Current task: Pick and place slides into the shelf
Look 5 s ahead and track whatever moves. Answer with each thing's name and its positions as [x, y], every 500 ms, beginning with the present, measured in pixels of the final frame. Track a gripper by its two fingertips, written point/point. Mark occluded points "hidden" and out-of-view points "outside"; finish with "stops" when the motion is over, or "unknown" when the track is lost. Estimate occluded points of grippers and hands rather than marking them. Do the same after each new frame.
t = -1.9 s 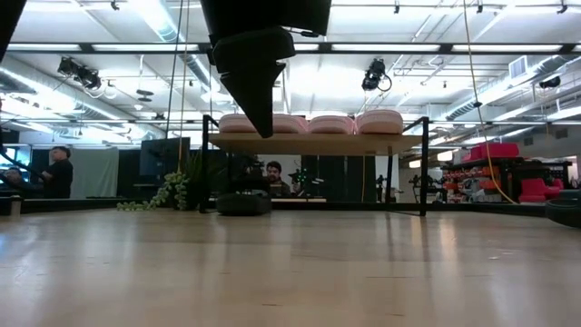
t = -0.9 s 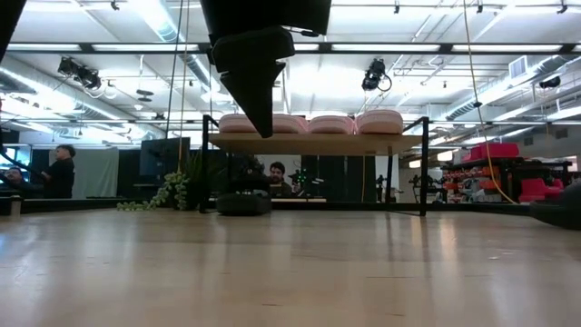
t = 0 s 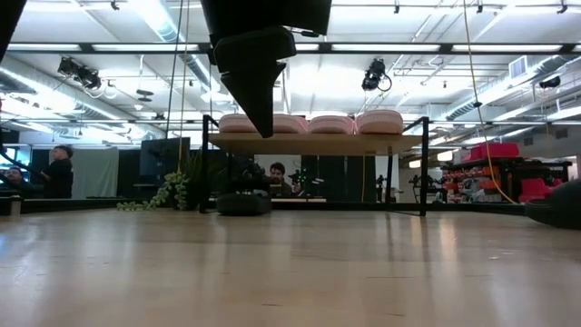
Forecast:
black slide sandal: [566, 205] [567, 200] [527, 187] [456, 184] [385, 180] [314, 177] [306, 183] [301, 190] [298, 196] stops
robot's left gripper: [267, 136]/[267, 136] [263, 130]/[263, 130] [182, 2]/[182, 1] outside stops
robot's right gripper: outside outside outside [339, 145]/[339, 145] [320, 165]/[320, 165] [320, 169]/[320, 169] [309, 184]/[309, 184] [303, 190]/[303, 190] [301, 190]/[301, 189] [294, 194]/[297, 188] [290, 184]/[294, 177]

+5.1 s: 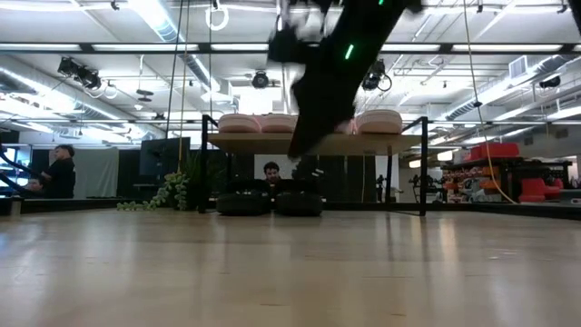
robot's left gripper: outside outside outside [120, 5]/[119, 1] [100, 4]/outside [103, 1]/outside [124, 21]/[122, 17] [126, 22]/[125, 20] [126, 23]/[124, 19] [111, 18]/[108, 15] [93, 12]/[89, 9]
robot's right gripper: [292, 160]/[295, 155] outside outside outside outside outside [452, 38]/[441, 52] [472, 28]/[459, 42] [478, 30]/[465, 45] [478, 32]/[465, 46] [478, 41]/[465, 55]

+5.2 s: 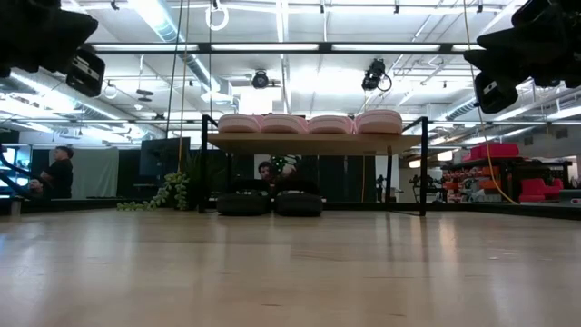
robot's left gripper: [91, 22]/[88, 19] [92, 36]/[87, 32] stops
robot's right gripper: [478, 42]/[465, 55] [479, 67]/[466, 78] [478, 49]/[465, 61] [479, 55]/[466, 66] [486, 108]/[472, 113] stops

